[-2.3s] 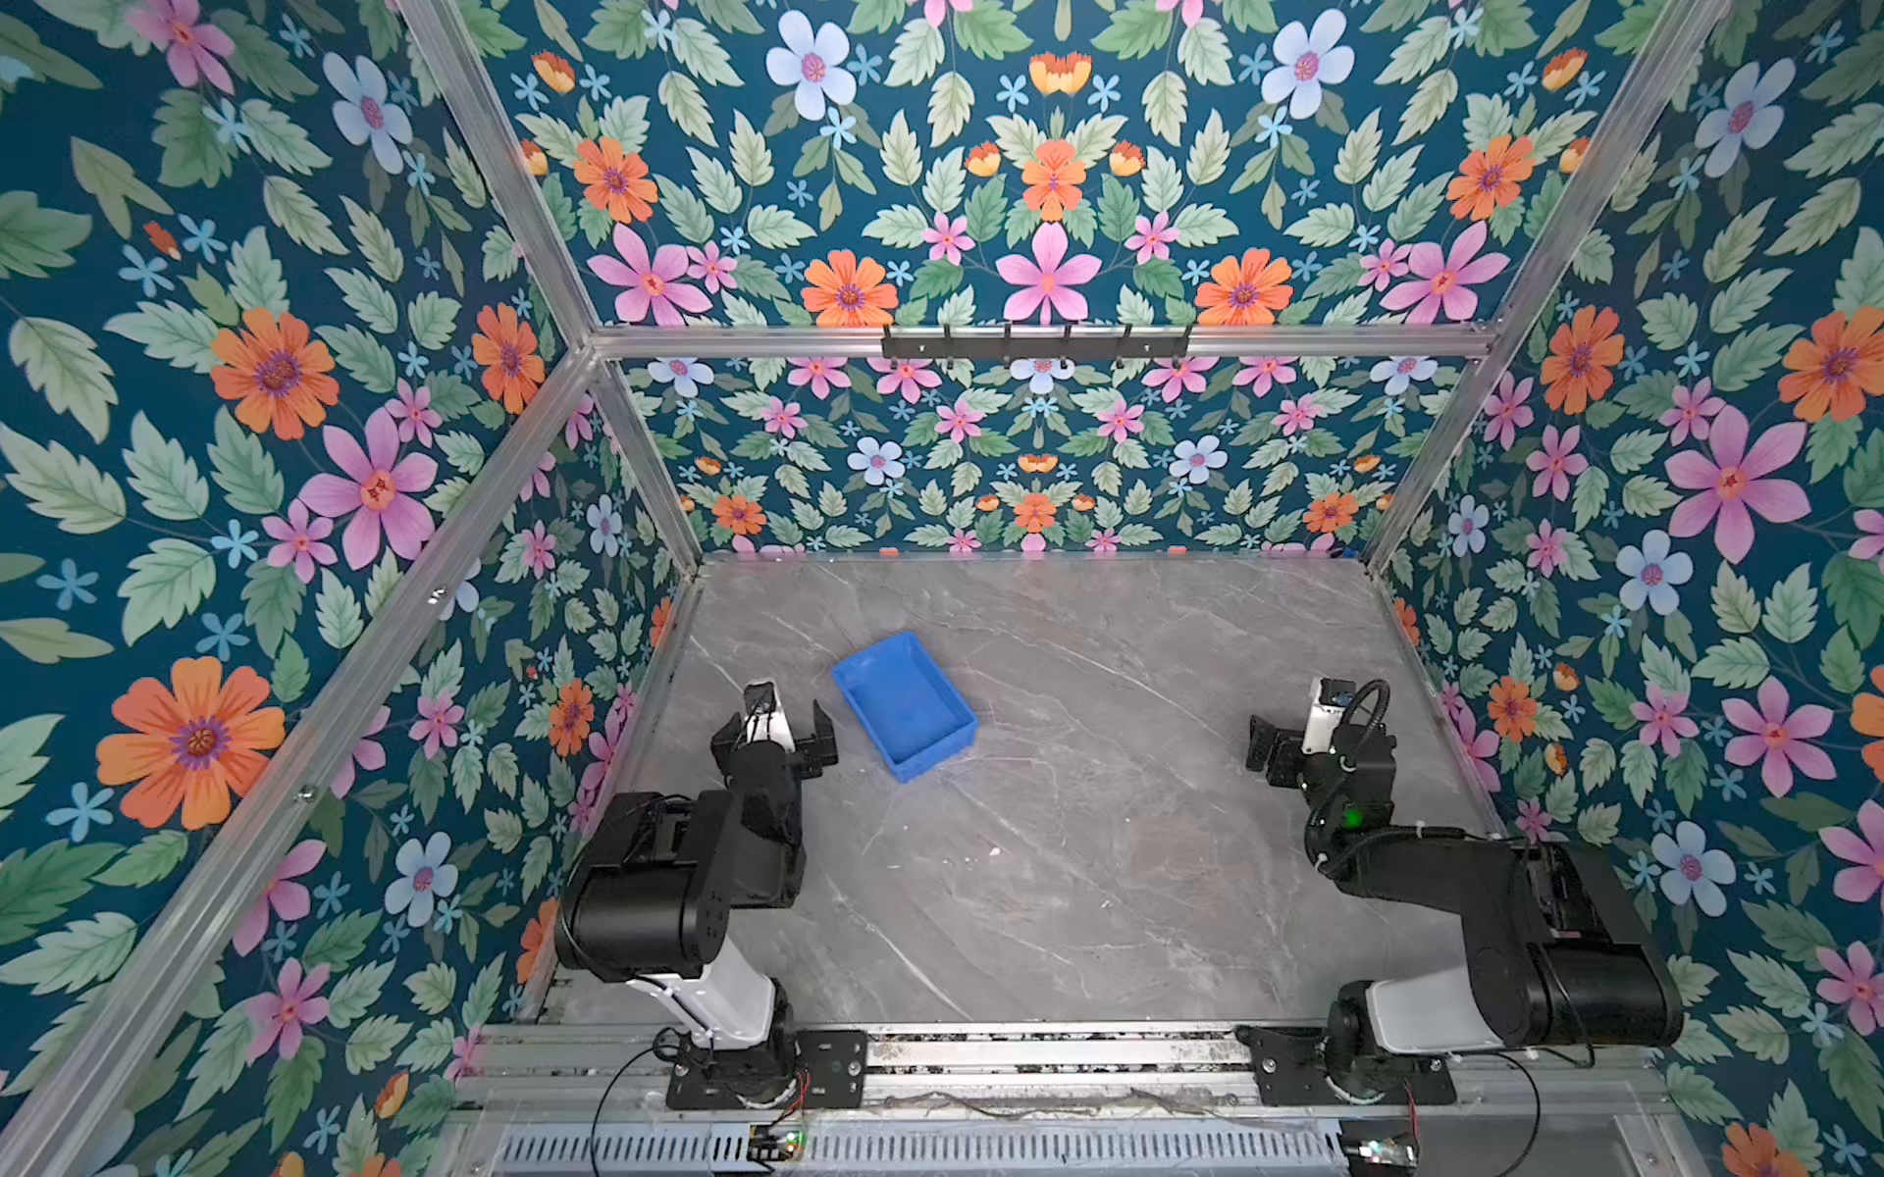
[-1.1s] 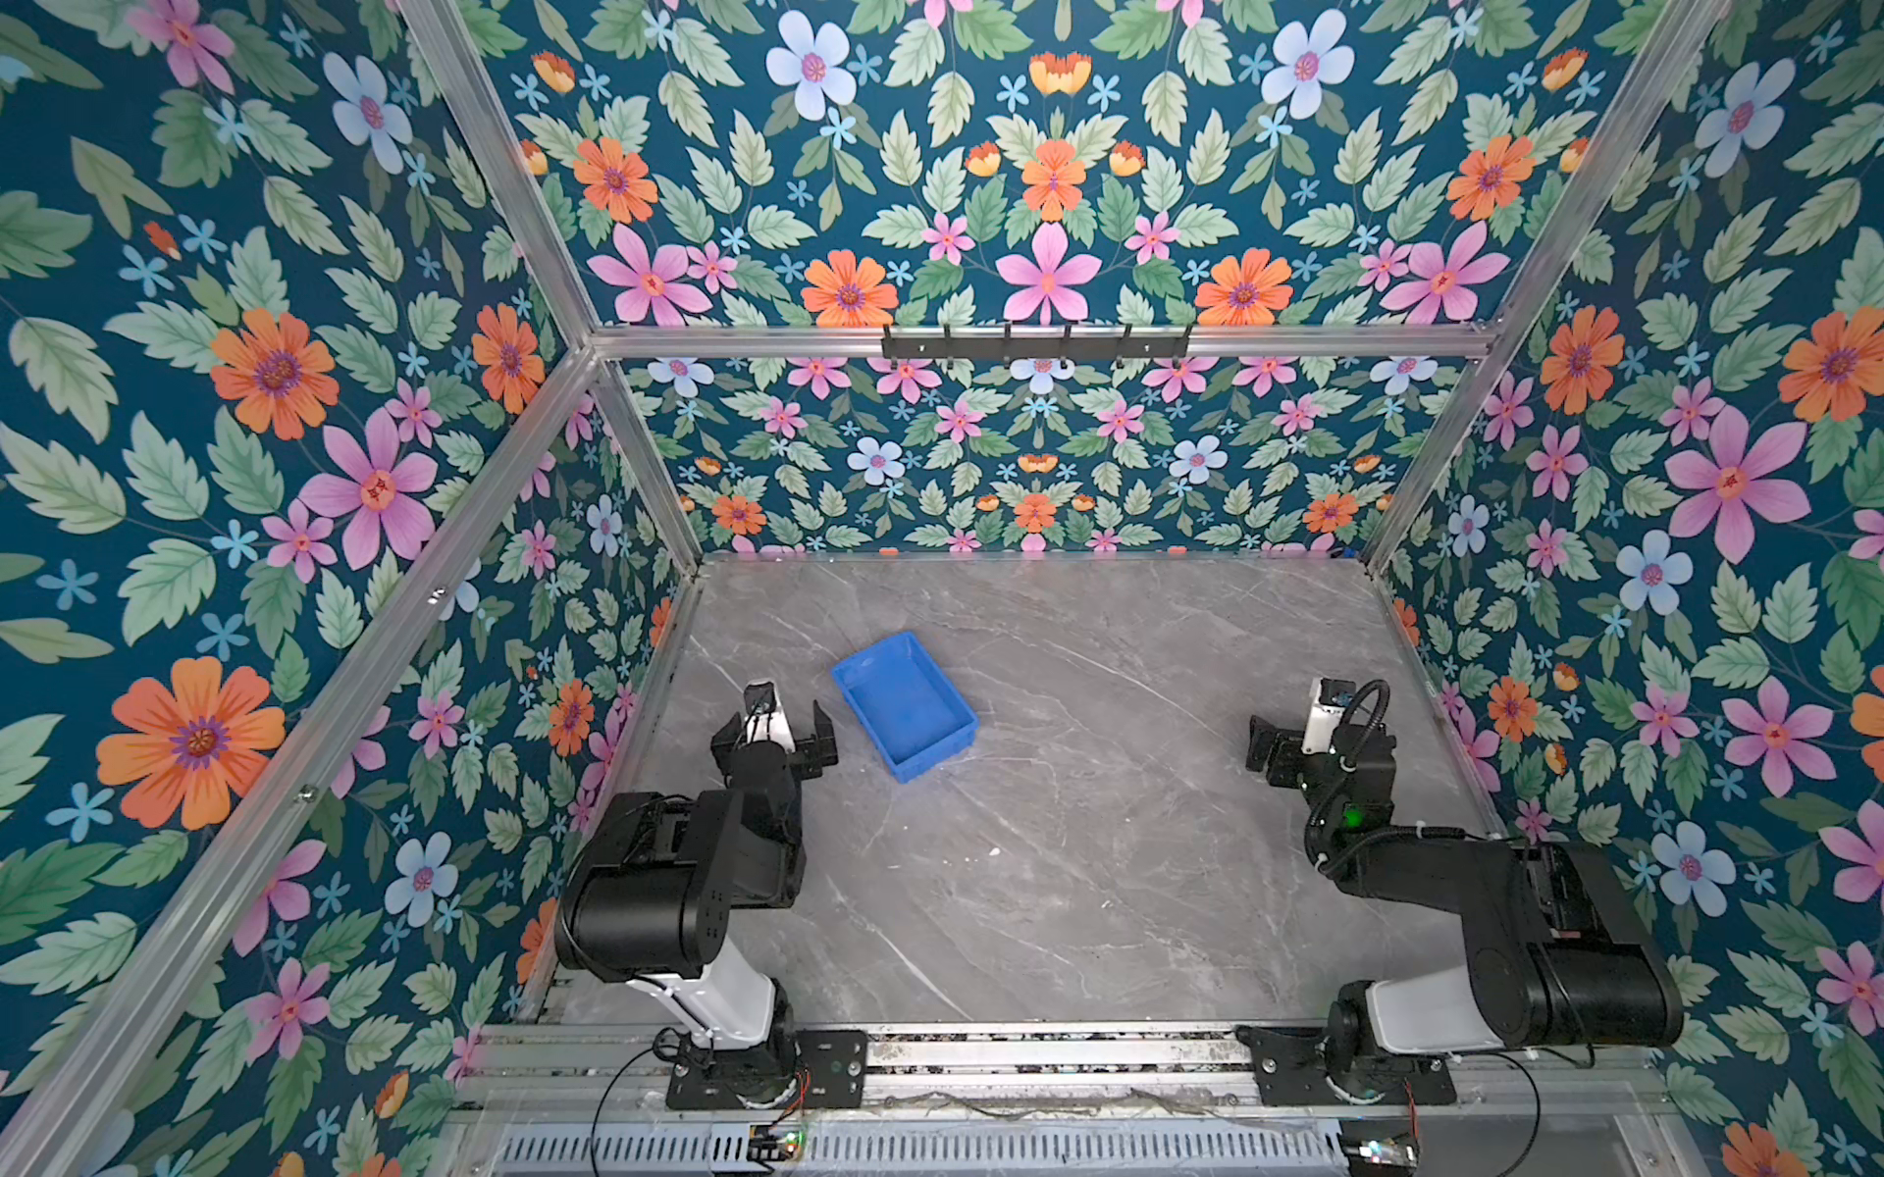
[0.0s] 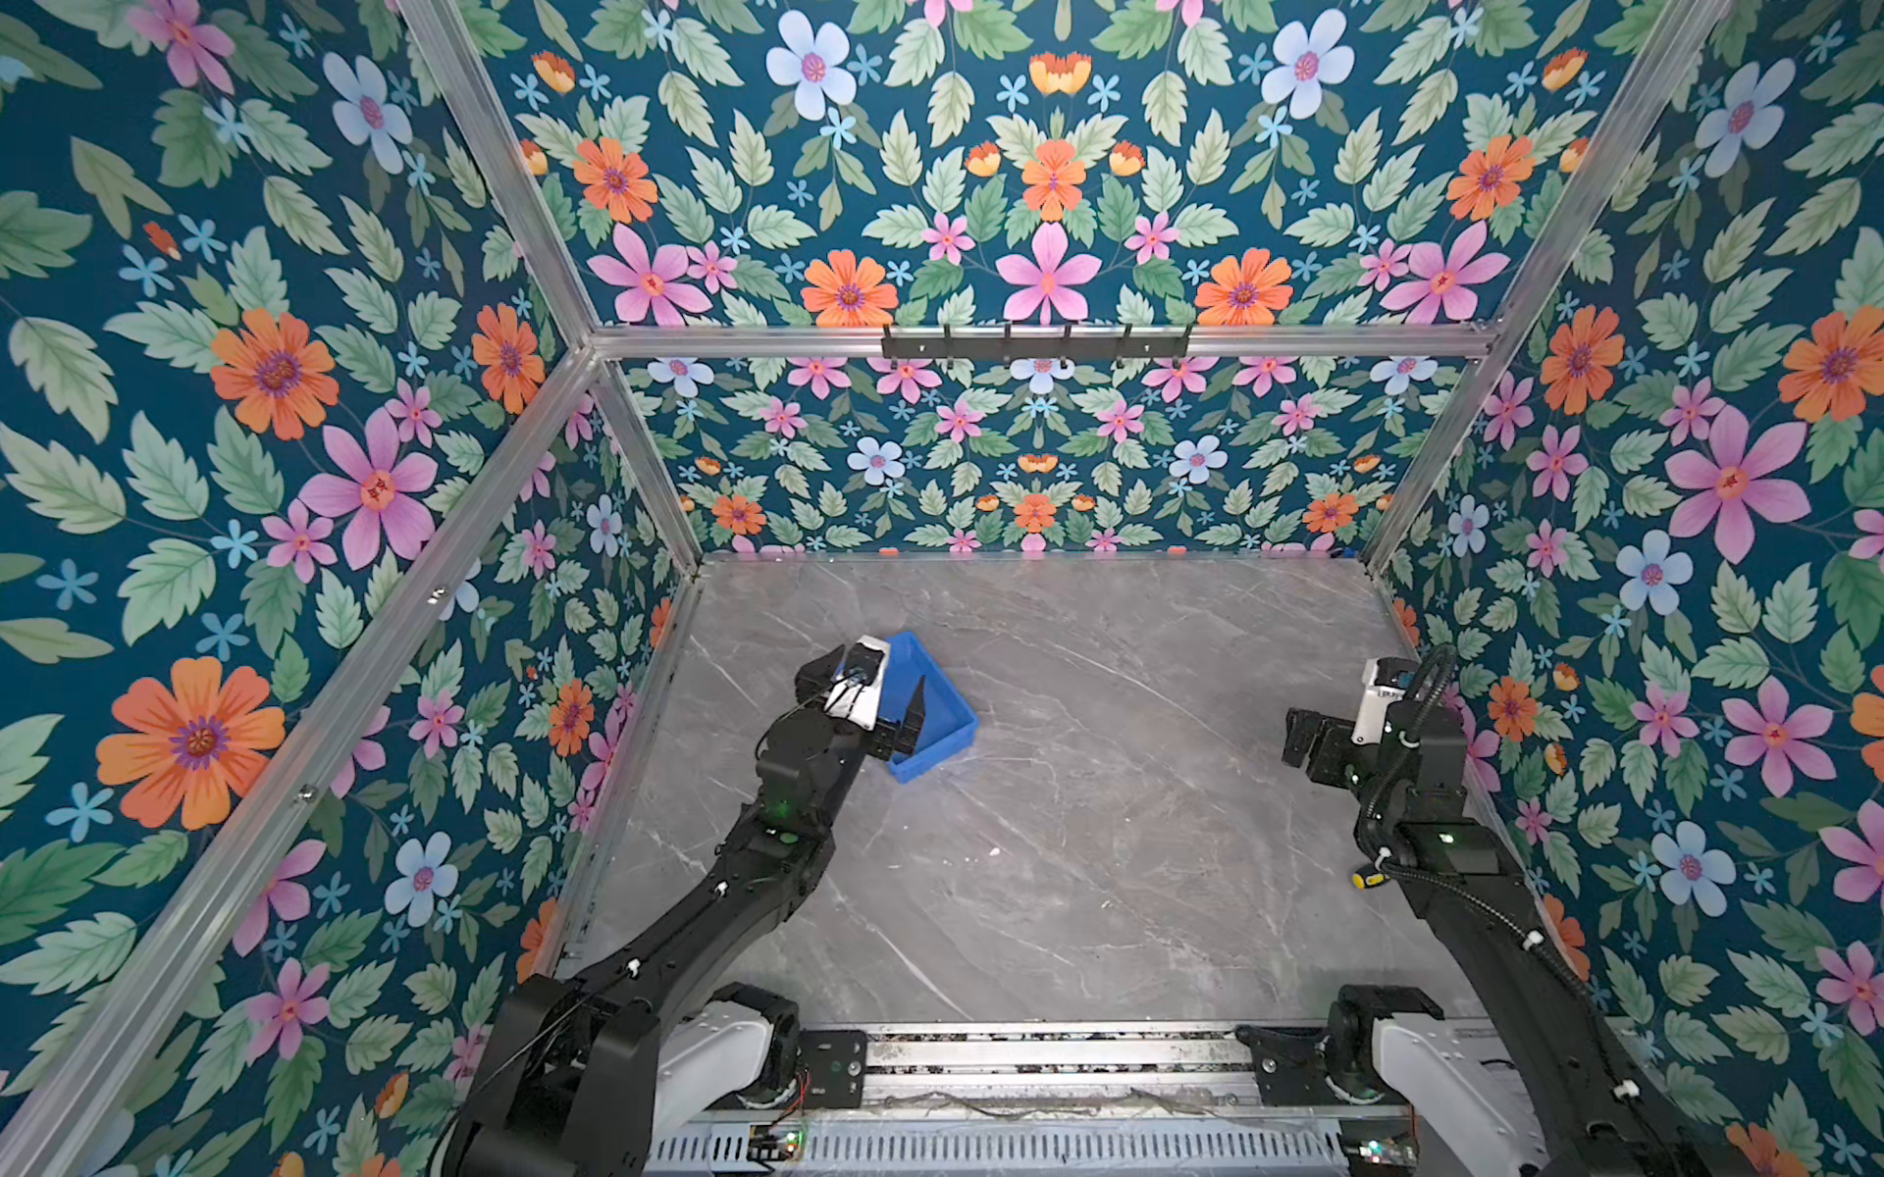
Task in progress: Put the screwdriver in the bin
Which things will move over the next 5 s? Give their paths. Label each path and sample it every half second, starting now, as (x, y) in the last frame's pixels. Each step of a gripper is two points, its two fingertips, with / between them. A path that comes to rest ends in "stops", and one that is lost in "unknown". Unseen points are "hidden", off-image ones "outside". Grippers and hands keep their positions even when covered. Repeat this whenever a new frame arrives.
black and yellow screwdriver: (1398, 868) (1398, 868) (1398, 868) (1398, 868) (1398, 868) (1398, 868) (1398, 865) (1389, 839) (1349, 781) (1283, 724) (1192, 706)
robot's left gripper: (847, 650)/(922, 679) (1006, 672)/(1062, 733) (1095, 724)/(1132, 800) (1112, 740)/(1141, 820) (1112, 744)/(1141, 825) (1104, 743)/(1136, 822) (1098, 744)/(1132, 821) (1090, 742)/(1130, 813) (1053, 725)/(1104, 782) (1025, 691)/(1081, 722) (1050, 658)/(1102, 681)
robot's right gripper: (1293, 709)/(1369, 722) (1305, 756)/(1382, 778) (1388, 797)/(1452, 859) (1373, 840)/(1418, 901) (1374, 841)/(1408, 891) (1391, 862)/(1393, 866) (1383, 854)/(1388, 862) (1381, 827)/(1386, 833) (1350, 775)/(1358, 780) (1268, 732)/(1276, 732) (1182, 715)/(1189, 712)

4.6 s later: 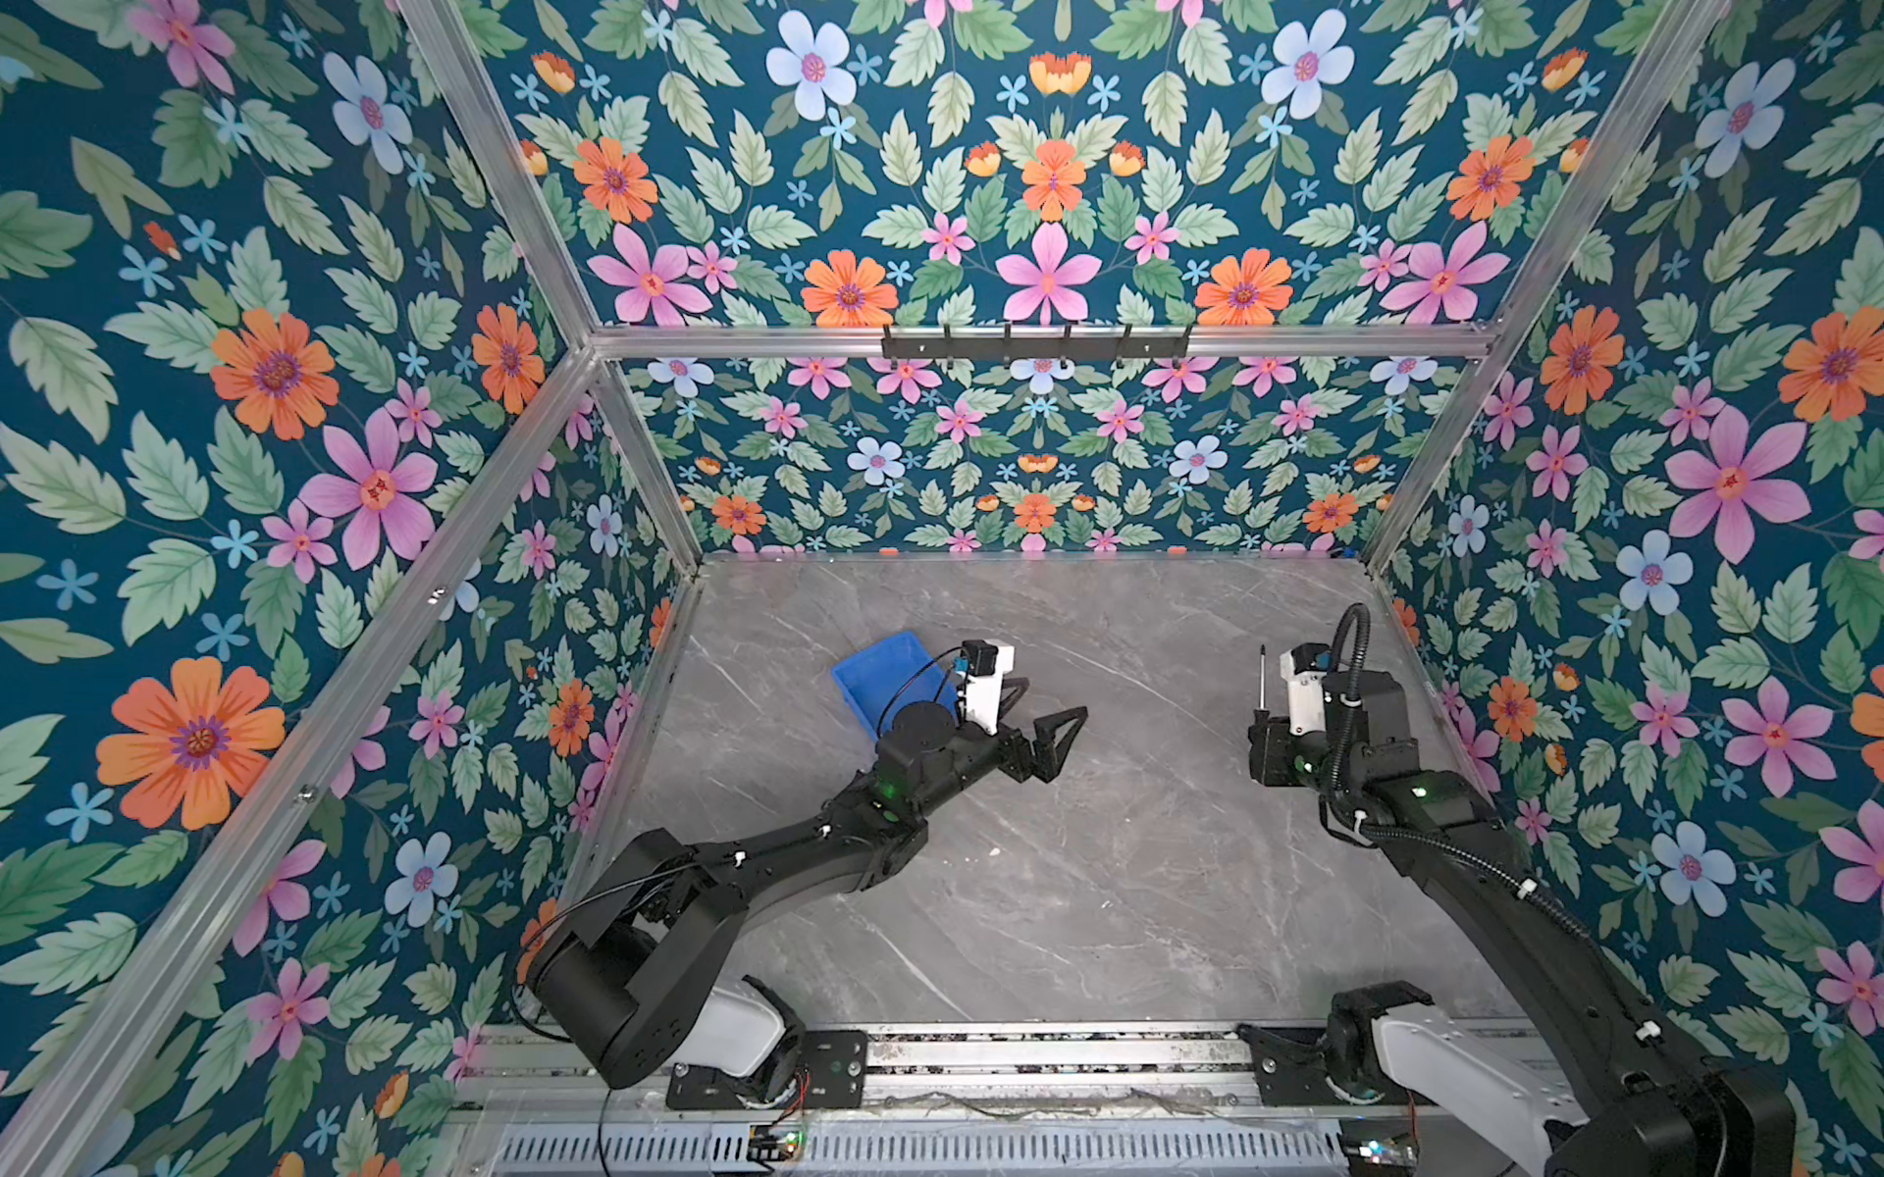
black and yellow screwdriver: (1263, 715) (1174, 703) (1127, 697) (1119, 692) (1119, 694) (1095, 687) (1028, 677) (970, 683) (925, 697) stops
robot's left gripper: (1028, 683)/(1084, 711) (1058, 656)/(1108, 679) (1085, 664)/(1117, 682) (1098, 671)/(1112, 678) (1108, 677)/(1111, 678) (1091, 666)/(1093, 667) (1032, 662)/(1034, 661) (938, 660)/(941, 658) (904, 680)/(907, 678) (910, 693)/(913, 690) (891, 697)/(925, 671)
robot's right gripper: (1251, 725)/(1258, 725) (1166, 715)/(1172, 711) (1118, 710)/(1124, 705) (1110, 708)/(1115, 702) (1110, 710)/(1115, 704) (1101, 721)/(1126, 694) (1079, 737)/(1124, 685) (1013, 749)/(1056, 685) (993, 752)/(1034, 687) stops

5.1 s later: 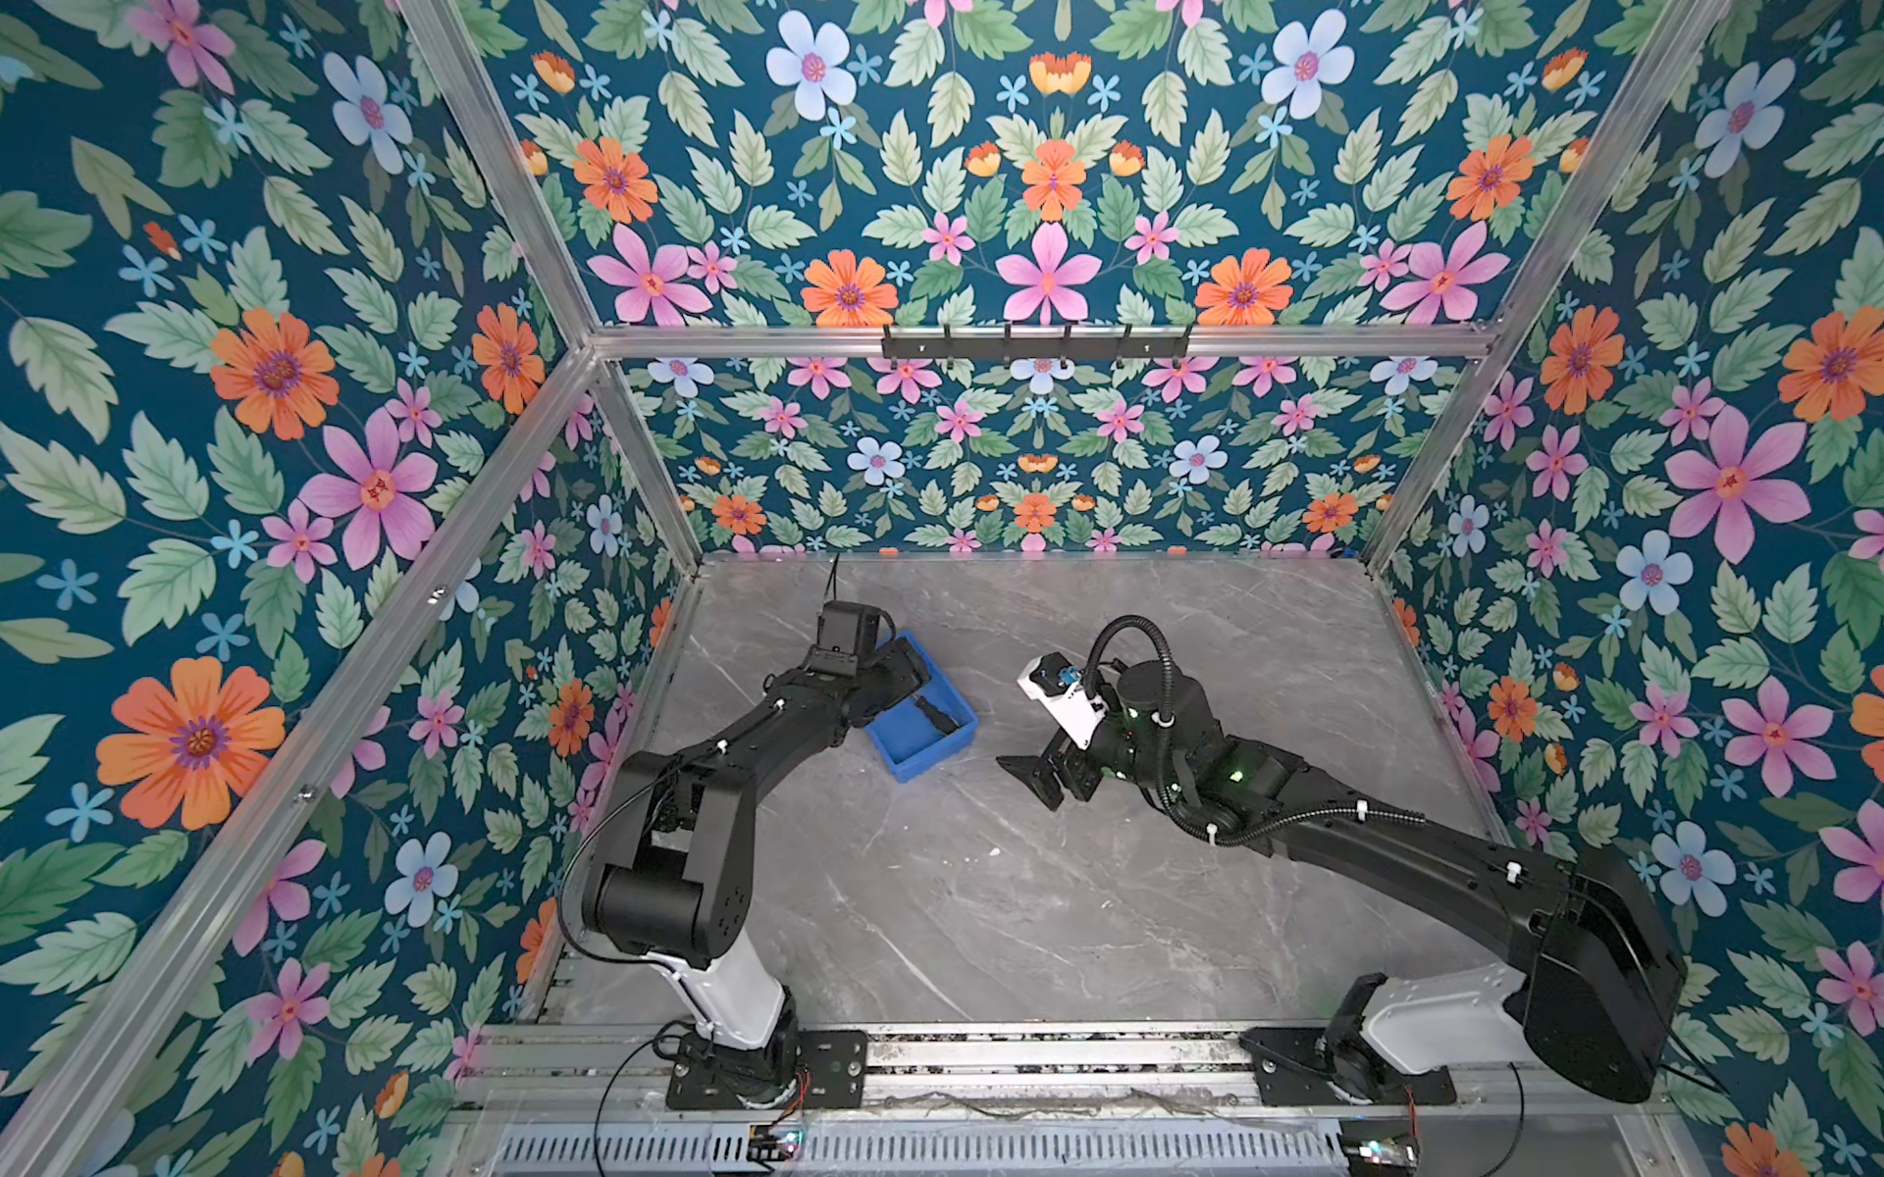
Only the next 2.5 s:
robot's left gripper: (884, 694)/(926, 664) (841, 686)/(908, 663) (792, 724)/(866, 713) (744, 737)/(820, 724) (728, 725)/(802, 710) (728, 724)/(802, 708)
robot's right gripper: (998, 755)/(1040, 690) (1031, 735)/(1082, 679) (1159, 695)/(1227, 669) (1271, 724)/(1346, 726) (1279, 737)/(1350, 743) (1267, 720)/(1334, 722)

